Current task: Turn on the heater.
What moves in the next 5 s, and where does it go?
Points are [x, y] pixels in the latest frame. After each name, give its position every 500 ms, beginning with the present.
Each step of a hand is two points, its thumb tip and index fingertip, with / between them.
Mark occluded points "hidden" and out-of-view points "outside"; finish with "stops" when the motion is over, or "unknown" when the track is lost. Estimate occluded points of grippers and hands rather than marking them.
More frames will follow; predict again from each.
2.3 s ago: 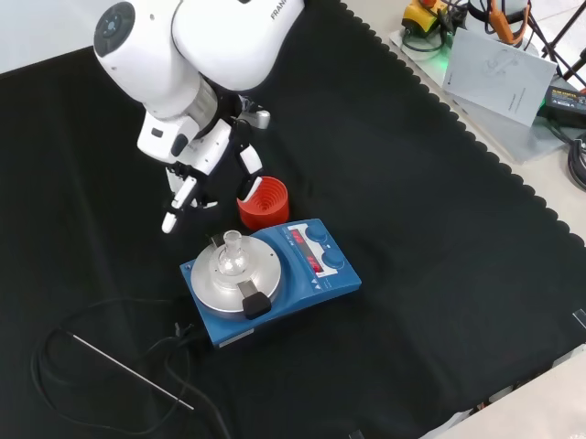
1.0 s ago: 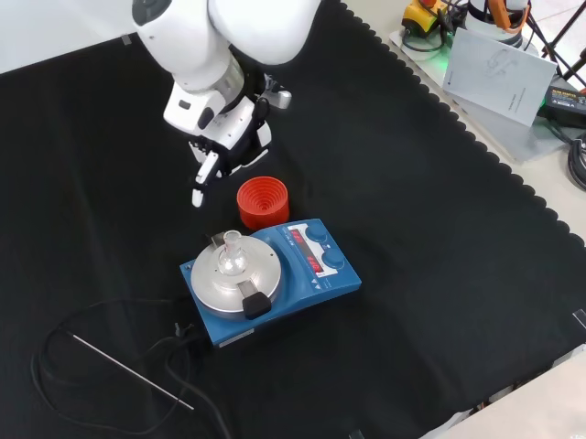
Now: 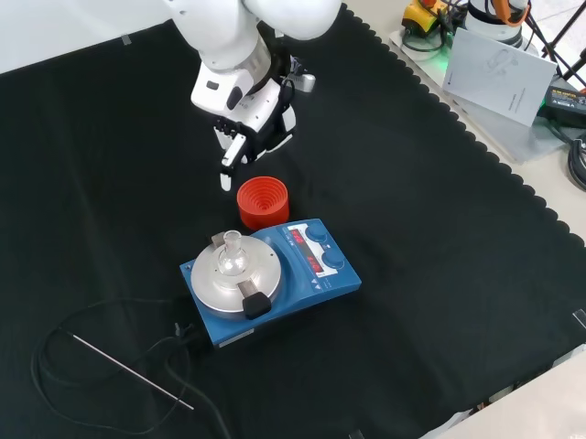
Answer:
white five-fingered robot hand: [266, 150]/[227, 189] [282, 147]/[242, 184] [298, 143]/[258, 179] [313, 140]/[273, 174] [342, 147]/[304, 184] [360, 155]/[322, 194] [369, 166]/[331, 207] [372, 168]/[334, 211] [374, 168]/[334, 211] [377, 165]/[335, 208] [384, 167]/[344, 212]

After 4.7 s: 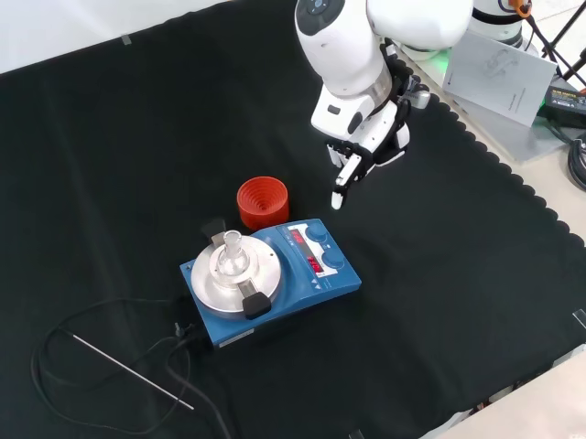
white five-fingered robot hand: [378, 165]/[337, 208] [388, 169]/[348, 215] [395, 171]/[355, 218] [392, 172]/[349, 216] [389, 177]/[346, 223] [388, 187]/[348, 235] [388, 189]/[348, 237] [383, 192]/[340, 240] [374, 196]/[332, 245] [373, 196]/[332, 246] [376, 198]/[336, 249]

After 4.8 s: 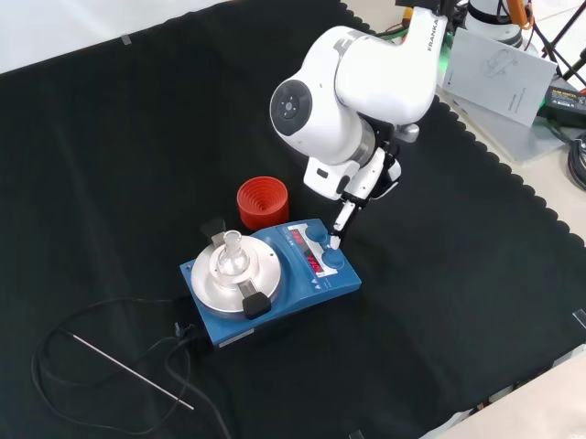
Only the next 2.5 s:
white five-fingered robot hand: [375, 198]/[334, 248] [378, 198]/[338, 252] [380, 205]/[339, 260] [378, 204]/[338, 260] [372, 196]/[329, 251] [371, 194]/[329, 250]

